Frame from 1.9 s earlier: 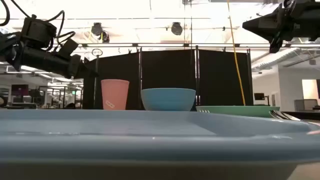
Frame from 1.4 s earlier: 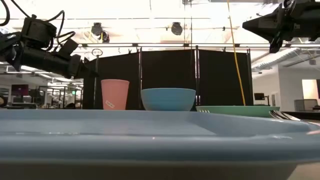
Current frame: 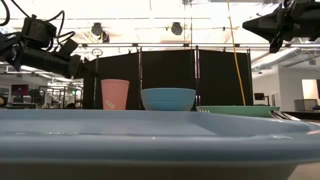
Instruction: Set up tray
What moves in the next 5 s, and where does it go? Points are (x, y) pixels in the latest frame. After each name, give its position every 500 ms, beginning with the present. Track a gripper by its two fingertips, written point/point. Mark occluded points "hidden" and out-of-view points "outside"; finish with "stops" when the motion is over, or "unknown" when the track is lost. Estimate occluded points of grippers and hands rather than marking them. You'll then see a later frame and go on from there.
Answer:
green plate: (238, 111) (238, 111) (238, 111) (238, 111) (238, 111) (238, 111) (238, 111) (238, 111) (238, 111) (238, 109) (227, 92)
right gripper: (243, 26)/(243, 24) (244, 22)/(244, 20) (245, 17)/(246, 15) (241, 37)/(242, 35) (238, 56)/(239, 54) (237, 73)/(238, 71) (239, 88)/(239, 84) (241, 103)/(240, 98) (241, 111)/(240, 106) (238, 107)/(237, 104) (227, 86)/(227, 83)

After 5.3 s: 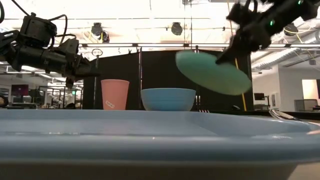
green plate: (214, 73) (193, 33) (156, 22) (112, 28) (81, 37) (64, 51) (54, 68) (52, 84) (47, 94) (46, 109) (46, 109)
left gripper: (100, 75)/(99, 73) (100, 75)/(99, 73) (100, 75)/(99, 73) (100, 75)/(99, 73) (100, 76)/(99, 75) (100, 78)/(99, 76) (100, 79)/(99, 78) stops
right gripper: (217, 63)/(218, 60) (212, 17)/(213, 14) (192, 3)/(193, 2) (165, 19)/(166, 13) (151, 22)/(151, 17) (143, 37)/(142, 32) (138, 61)/(134, 55) (144, 86)/(137, 78) (139, 87)/(130, 79) (134, 77)/(119, 73) (165, 79)/(157, 75)

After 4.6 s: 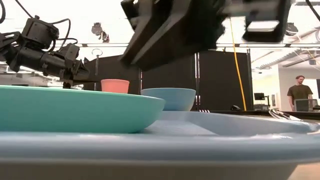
green plate: (46, 109) (46, 109) (43, 109) (40, 109) stops
blue bowl: (168, 100) (168, 100) (168, 100) (168, 100) (168, 100) (168, 100) (168, 100) (168, 100) (168, 100) (170, 99) (167, 87)
right gripper: (139, 67)/(123, 62) (171, 82)/(166, 78) (165, 102)/(159, 98) (156, 105)/(151, 101) (147, 109)/(143, 105) (152, 71)/(148, 67) (157, 81)/(150, 73) (162, 92)/(157, 83) (167, 102)/(165, 93) (168, 102)/(167, 97) (166, 94)/(166, 89)

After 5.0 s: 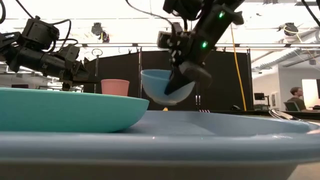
blue bowl: (167, 87) (146, 39) (126, 22) (109, 26) (92, 30) (66, 38) (52, 46) (48, 52) (48, 58) (46, 63) (44, 68)
left gripper: (99, 83)/(98, 82) (99, 83)/(98, 82) (97, 79)/(96, 78) (94, 73)/(93, 72) (91, 67)/(90, 66) stops
right gripper: (166, 94)/(166, 89) (154, 28)/(154, 26) (140, 6)/(140, 3) (125, 13)/(125, 9) (110, 19)/(109, 14) (91, 33)/(89, 27) (80, 43)/(79, 36) (79, 51)/(78, 43) (80, 58)/(79, 51) (79, 66)/(78, 58) (79, 73)/(78, 65)

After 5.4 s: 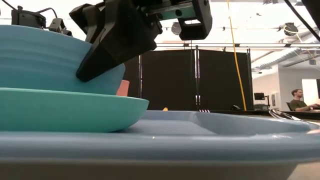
right gripper: (81, 78)/(79, 70) (75, 77)/(73, 66) outside outside outside outside outside (124, 71)/(120, 68) (124, 77)/(120, 74) (123, 84)/(120, 80) (125, 85)/(123, 82)

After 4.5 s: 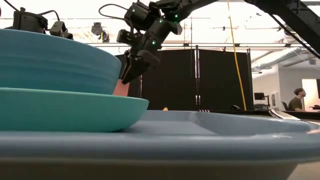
pink cup: (115, 96) (119, 97) (124, 93) (134, 74) (147, 64) (160, 70) (172, 79) (174, 79) (172, 82) (172, 90) (169, 91)
right gripper: (123, 84)/(120, 80) (125, 85)/(123, 82) (129, 81)/(128, 79) (139, 60)/(138, 57) (152, 45)/(150, 43) (168, 50)/(165, 47) (181, 57)/(179, 53) (185, 55)/(182, 51) (183, 58)/(180, 54) (183, 66)/(180, 62) (181, 69)/(176, 65)

